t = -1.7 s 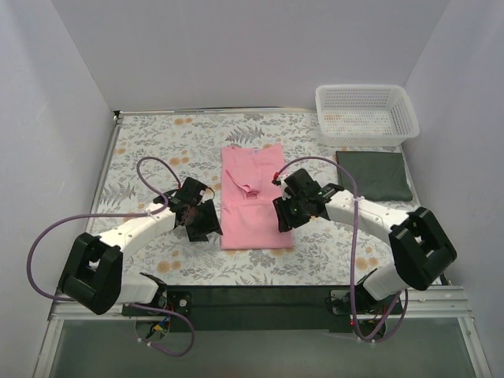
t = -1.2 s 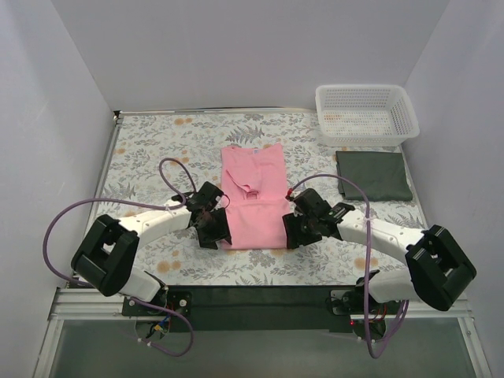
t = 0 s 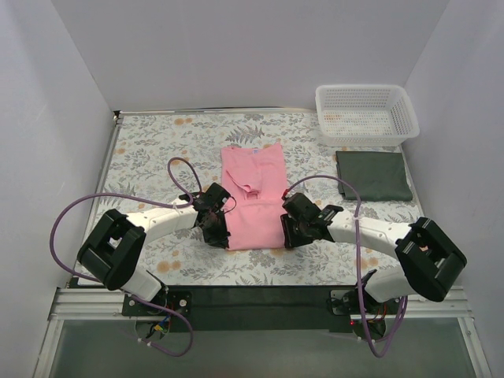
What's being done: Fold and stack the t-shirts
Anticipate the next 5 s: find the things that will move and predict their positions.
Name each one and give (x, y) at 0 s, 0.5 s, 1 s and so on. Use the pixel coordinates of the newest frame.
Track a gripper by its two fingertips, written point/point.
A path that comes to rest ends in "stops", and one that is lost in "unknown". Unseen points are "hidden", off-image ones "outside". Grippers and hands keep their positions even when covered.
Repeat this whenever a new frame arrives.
pink t-shirt: (254, 198) (254, 198) (256, 206) (256, 212) (256, 210) (257, 205) (255, 200) (256, 197) (257, 202) (252, 234) (251, 217)
robot's left gripper: (226, 247)/(229, 246) (226, 247)/(229, 246) (223, 250)/(226, 249) (219, 254)/(221, 253) (219, 227)/(221, 226) (218, 209)/(220, 208) (216, 193)/(218, 192) (224, 189)/(226, 188) (225, 199)/(227, 198) (218, 225)/(219, 224) (216, 207)/(218, 206)
robot's right gripper: (285, 245)/(294, 243) (285, 244)/(293, 242) (293, 251)/(295, 251) (298, 247)/(299, 247) (293, 215)/(294, 215) (291, 195)/(292, 195) (286, 184)/(288, 183) (289, 189)/(290, 188) (287, 199)/(288, 198) (285, 224)/(286, 224) (283, 202)/(284, 201)

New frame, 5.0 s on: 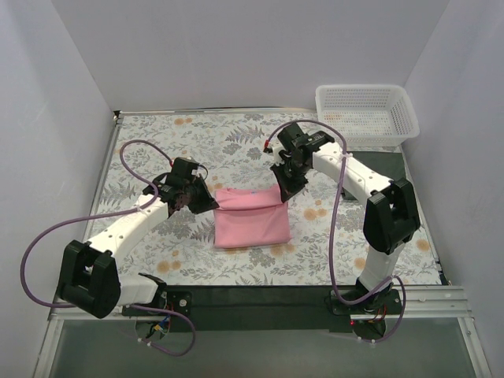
pink t-shirt: (251, 217) (251, 214) (252, 211) (252, 207) (251, 203) (249, 199) (248, 195) (246, 194) stops
robot's left gripper: (216, 206)/(218, 205) (217, 198)/(219, 197) (205, 195)/(224, 185) (227, 190)/(233, 188) (229, 192)/(232, 190) (227, 185)/(235, 181) (228, 179)/(231, 177) (225, 178)/(230, 174) (225, 181)/(230, 177) (223, 192)/(226, 189) (222, 186)/(229, 181)
robot's right gripper: (283, 201)/(284, 200) (280, 191)/(281, 190) (276, 182)/(284, 179) (274, 190)/(278, 188) (267, 187)/(271, 185) (264, 178)/(268, 177) (255, 178)/(258, 178) (267, 170)/(270, 171) (249, 185)/(252, 185) (263, 192)/(266, 193) (243, 194)/(246, 193)

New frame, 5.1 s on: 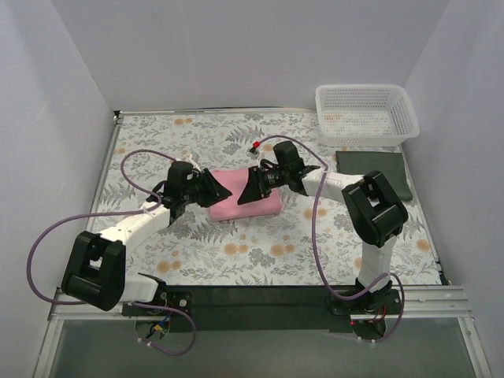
pink t-shirt: (244, 194) (243, 194) (242, 194) (242, 194) (241, 195) (235, 194) (232, 193) (232, 193) (233, 193) (241, 195) (254, 197)
robot's left gripper: (226, 196)/(231, 193) (222, 216)/(224, 214) (218, 215)/(219, 214) (210, 190)/(215, 185) (210, 183)/(214, 180) (202, 179)/(215, 170) (244, 186)/(266, 190) (266, 206)/(276, 212) (269, 209)/(271, 210) stops
robot's right gripper: (237, 202)/(240, 201) (241, 217)/(242, 217) (269, 210)/(270, 210) (268, 185)/(269, 185) (258, 166)/(260, 167) (265, 169)/(269, 170) (292, 176)/(310, 178) (307, 197)/(326, 200) (304, 198)/(321, 203) (275, 198)/(288, 207) (248, 196)/(256, 202)

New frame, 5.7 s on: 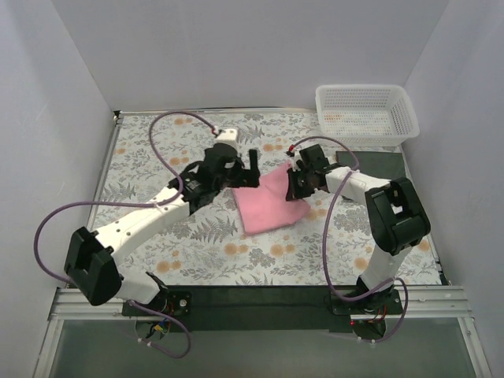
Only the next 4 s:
pink t-shirt: (270, 201) (322, 181) (355, 170) (369, 169) (373, 171) stops
robot's left gripper: (230, 172)/(259, 173) (181, 190)/(208, 182) (179, 190)/(207, 182) (179, 189)/(207, 182) (179, 189)/(207, 182) (179, 189)/(207, 181) (157, 166)/(187, 155) (51, 185)/(78, 167) (101, 170)/(129, 154)
robot's right gripper: (287, 198)/(289, 198) (340, 174)/(343, 174) (374, 159)/(376, 158) (388, 165)/(390, 165) (391, 169)/(403, 167) (394, 167)/(416, 167) (398, 132)/(434, 145) (422, 157)/(469, 169) (412, 172)/(459, 181)

